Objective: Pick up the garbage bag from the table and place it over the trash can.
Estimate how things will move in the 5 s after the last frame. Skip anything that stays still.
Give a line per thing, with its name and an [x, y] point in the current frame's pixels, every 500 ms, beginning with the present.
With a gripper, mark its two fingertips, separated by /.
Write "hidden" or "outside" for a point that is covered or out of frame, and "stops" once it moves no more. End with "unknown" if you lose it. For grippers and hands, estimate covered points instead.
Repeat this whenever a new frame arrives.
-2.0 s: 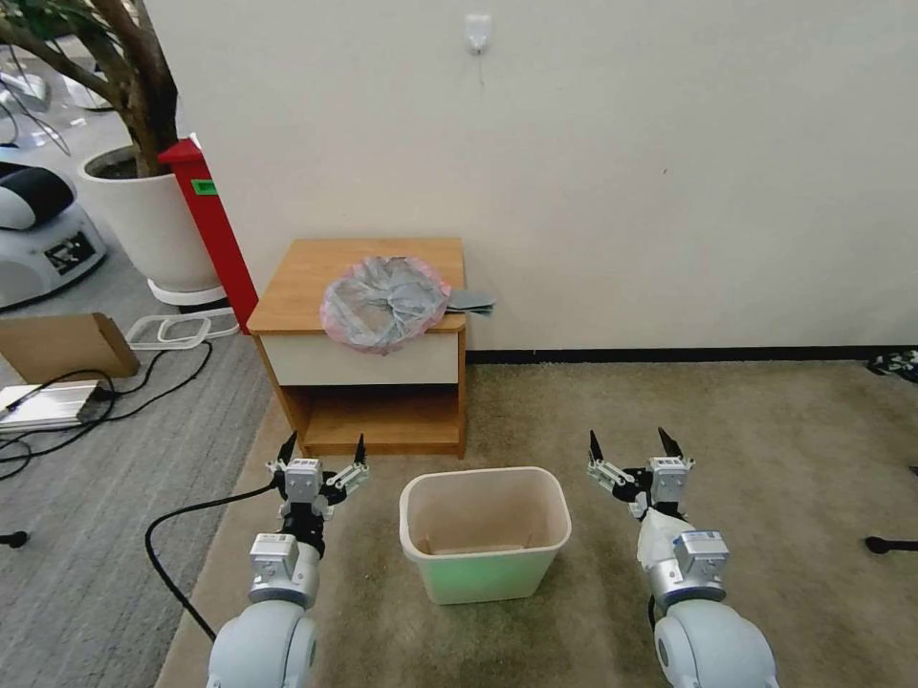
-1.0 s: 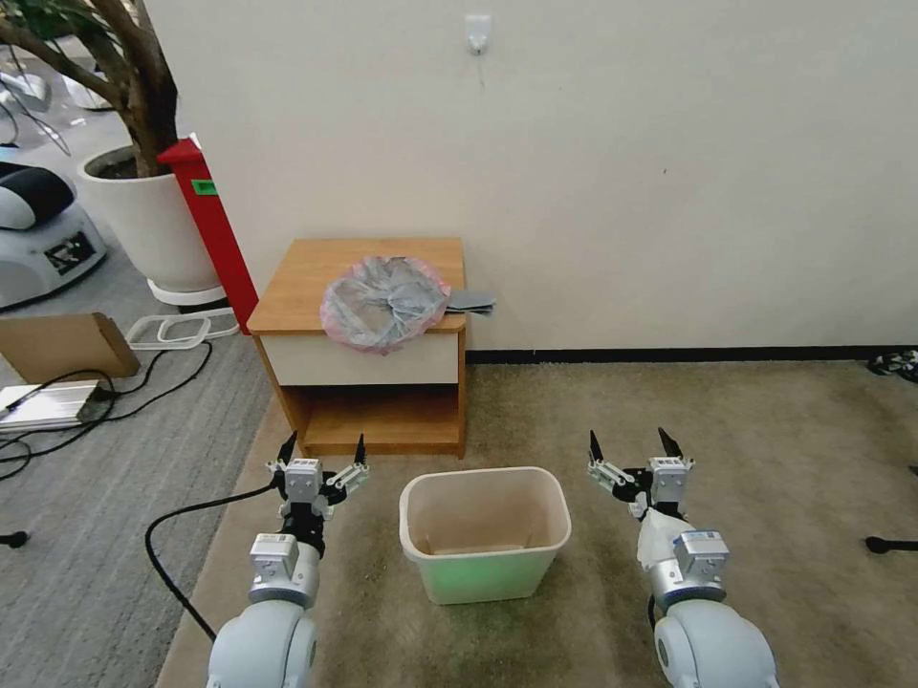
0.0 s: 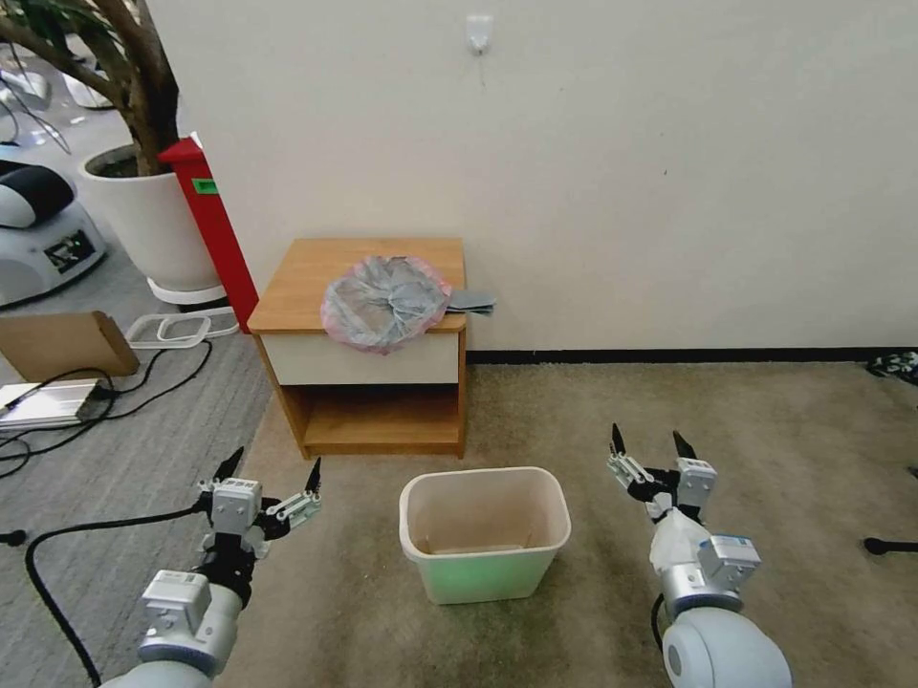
gray and pink garbage bag: [392, 304] [392, 304] [392, 304] [392, 304] [392, 304] [392, 304] [387, 307] [374, 373] [387, 454] [413, 499] [426, 517]
robot's right gripper: [675, 435]/[615, 428] [605, 370]/[559, 360] [505, 343]/[487, 307] [499, 336]/[487, 297] [496, 324]/[486, 293] [491, 307]/[488, 298] [486, 299]/[486, 299] [472, 338]/[471, 338] [474, 415]/[474, 414] [523, 449]/[522, 448] [532, 474]/[531, 474]

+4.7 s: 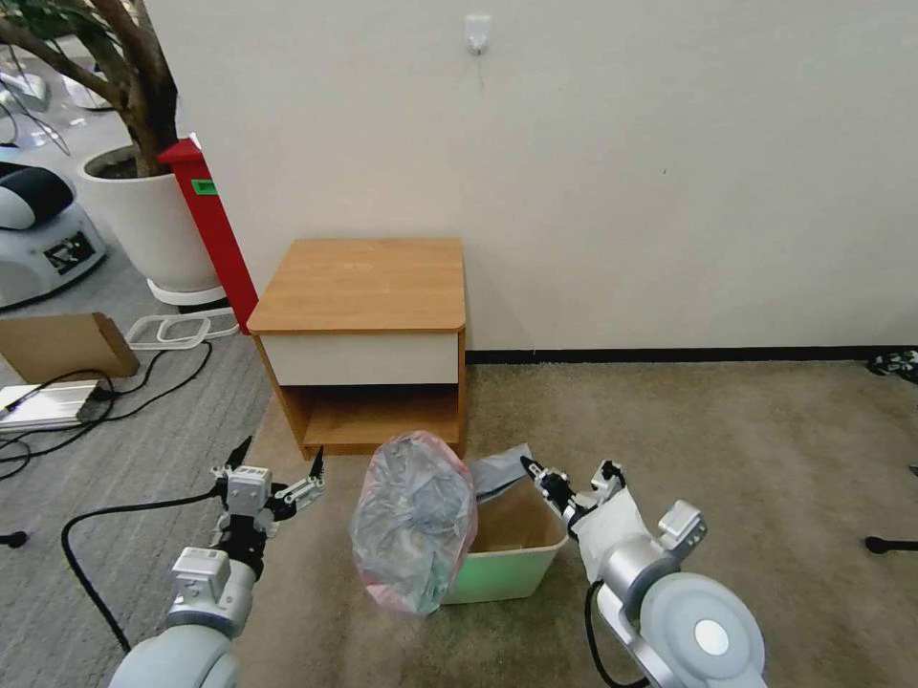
gray and pink garbage bag: [423, 517] [429, 517] [434, 516] [438, 516] [437, 516] [433, 515] [444, 515] [453, 514] [457, 512] stops
robot's left gripper: [253, 438]/[324, 447] [254, 440]/[324, 448] [259, 443]/[329, 450] [321, 426]/[392, 441] [389, 453]/[447, 464] [364, 476]/[411, 482] [372, 484]/[418, 490] [384, 494]/[428, 502] [385, 505]/[429, 509] [390, 505]/[433, 506] [405, 517]/[414, 516]
robot's right gripper: [523, 460]/[523, 460] [542, 482]/[535, 474] [570, 493]/[546, 463] [582, 500]/[549, 460] [577, 503]/[544, 463] [580, 503]/[547, 463] [585, 504]/[551, 463] [591, 505]/[558, 464] [596, 510]/[563, 469] [598, 513]/[563, 472] [598, 500]/[563, 459]

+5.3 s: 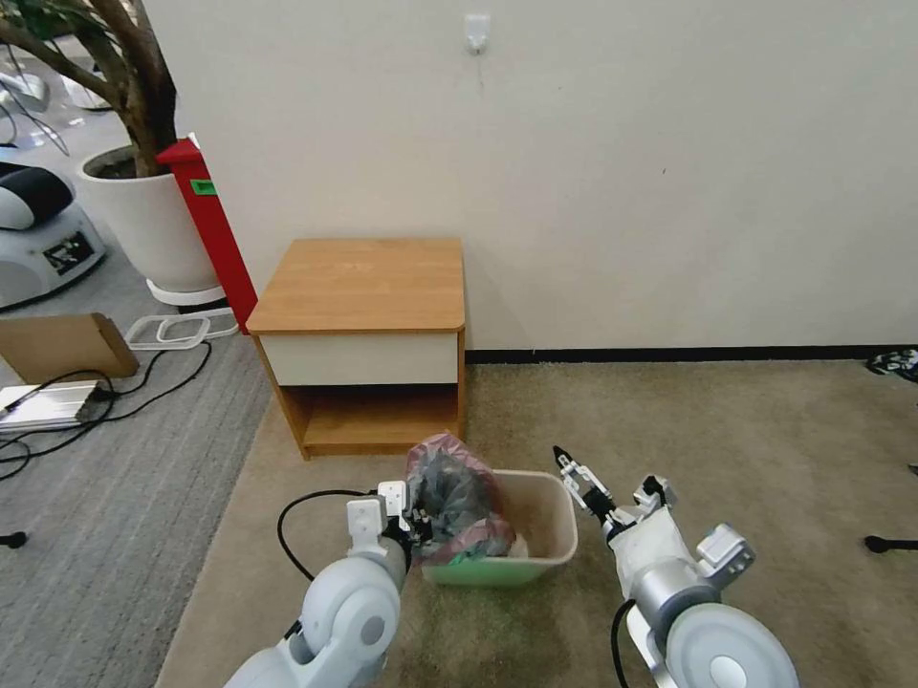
gray and pink garbage bag: [458, 506] [462, 476] [468, 468] [467, 466] [466, 464] [473, 470] [486, 470] [491, 474] [477, 462] [470, 450] [467, 438]
cream plastic trash can: [491, 526] [508, 487] [517, 478] [520, 473] [525, 470] [519, 483] [518, 499] [519, 492] [504, 481] [495, 467] [492, 450]
robot's left gripper: [418, 506]/[421, 505] [429, 473]/[432, 473] [438, 464]/[440, 464] [440, 463]/[442, 463] [444, 471]/[446, 470] [438, 478]/[440, 477] [435, 490]/[438, 489] [437, 489]/[439, 488] [426, 477]/[428, 476] [412, 449]/[414, 448] [410, 431]/[412, 431]
robot's right gripper: [592, 490]/[557, 451] [552, 461]/[500, 447] [534, 445]/[478, 442] [521, 438]/[473, 438] [498, 435]/[482, 436] [505, 424]/[504, 424] [522, 381]/[521, 381] [540, 385]/[523, 388] [576, 396]/[524, 401] [549, 479]/[491, 465] [552, 460]/[492, 455]

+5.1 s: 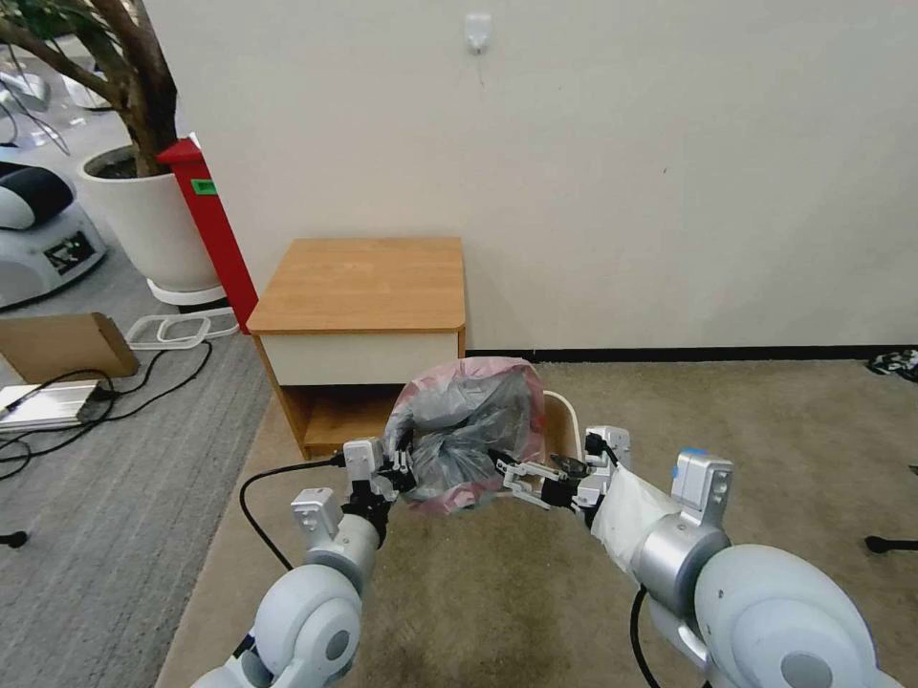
gray and pink garbage bag: [466, 434] [471, 431] [473, 431] [470, 429] [465, 418] [472, 416] [474, 417] [483, 422] [482, 420] [483, 421] [489, 423]
cream plastic trash can: [491, 446] [497, 444] [498, 444] [492, 441] [476, 429] [476, 430] [479, 433] [490, 440] [491, 438] [493, 438] [499, 442]
robot's left gripper: [410, 430]/[412, 430] [415, 420]/[417, 420] [415, 418]/[417, 418] [415, 423]/[417, 422] [402, 440]/[403, 439] [402, 449]/[404, 448] [404, 452]/[406, 451] [415, 459]/[416, 457] [416, 454]/[417, 453] [417, 453]/[418, 452] [423, 457]/[425, 456]
robot's right gripper: [554, 459]/[492, 453] [546, 475]/[489, 464] [521, 471]/[495, 465] [503, 459]/[503, 459] [532, 437]/[532, 437] [581, 410]/[581, 410] [597, 391]/[583, 387] [574, 336]/[530, 340] [571, 358]/[524, 364] [551, 363]/[535, 364] [548, 357]/[548, 357]

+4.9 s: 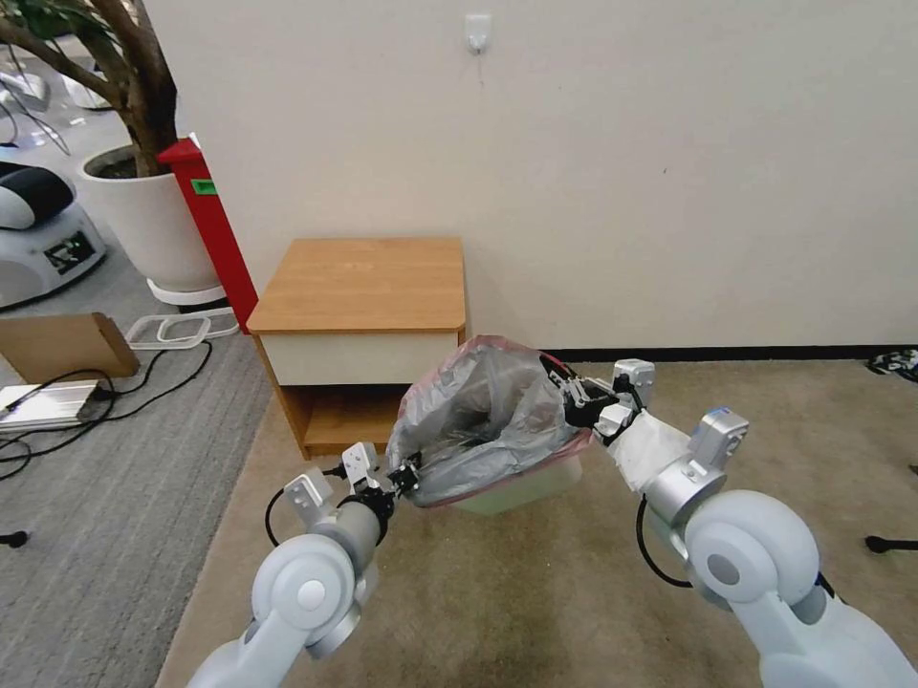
gray and pink garbage bag: [485, 421] [502, 429] [503, 433] [498, 428] [489, 426] [468, 427] [463, 456] [464, 463] [469, 458] [472, 455] [474, 452]
cream plastic trash can: [495, 440] [511, 446] [508, 444] [508, 436] [497, 433] [474, 432] [466, 457] [466, 463] [471, 460] stops
robot's left gripper: [419, 455]/[420, 454] [432, 460]/[434, 459] [429, 452]/[430, 451] [428, 446]/[430, 445] [416, 447]/[417, 446] [392, 438]/[394, 437] [392, 448]/[394, 448] [394, 445]/[396, 445] [398, 431]/[400, 431] [404, 424]/[406, 424] [406, 417]/[408, 417]
robot's right gripper: [544, 360]/[544, 360] [575, 365]/[575, 365] [586, 392]/[585, 392] [582, 385]/[582, 385] [581, 388]/[579, 388] [607, 378]/[578, 373] [531, 342]/[493, 363] [430, 432]/[427, 438] [436, 439]/[436, 439] [446, 440]/[446, 440] [450, 440]/[450, 440]

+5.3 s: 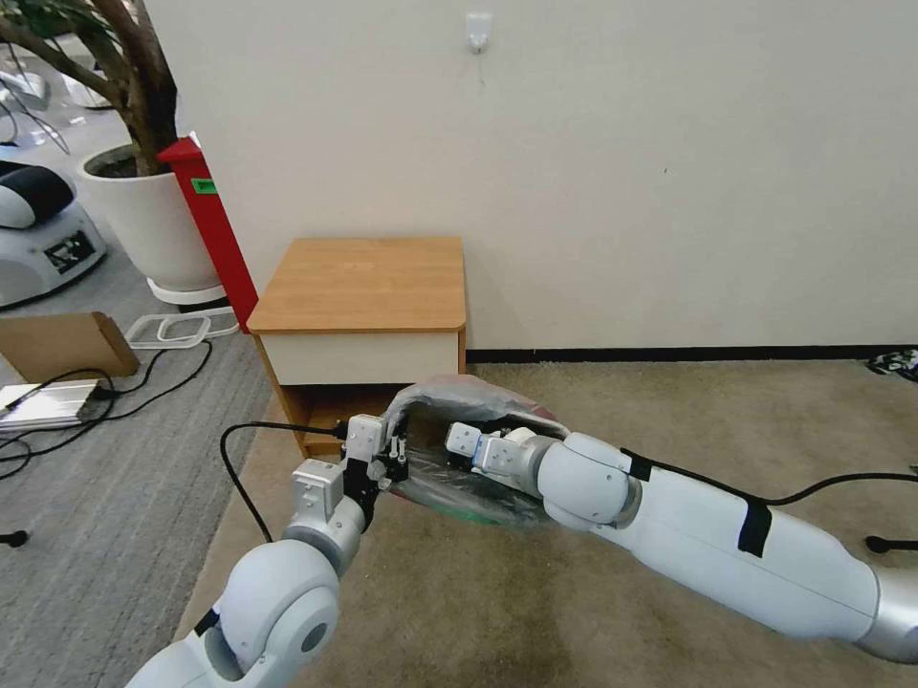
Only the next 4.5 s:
gray and pink garbage bag: [475, 450] [480, 447] [482, 449] [477, 451] [462, 456] [475, 486] [491, 518] [493, 543] stops
cream plastic trash can: [475, 453] [480, 451] [482, 453] [477, 454] [462, 459] [475, 489] [489, 523] [492, 549] stops
robot's left gripper: [406, 415]/[409, 415] [413, 412]/[415, 413] [413, 412]/[415, 413] [411, 414]/[413, 414] [390, 436]/[392, 436] [404, 475]/[406, 474] [419, 505]/[422, 505] [423, 529]/[425, 529] [395, 529]/[433, 523] [340, 483]/[401, 477]
robot's right gripper: [453, 435]/[453, 436] [454, 435]/[454, 436] [456, 436]/[456, 436] [460, 439]/[460, 439] [460, 454]/[460, 455] [538, 425]/[531, 429] [633, 418]/[586, 427] [664, 430]/[590, 435] [670, 426]/[595, 431] [690, 448]/[615, 447]

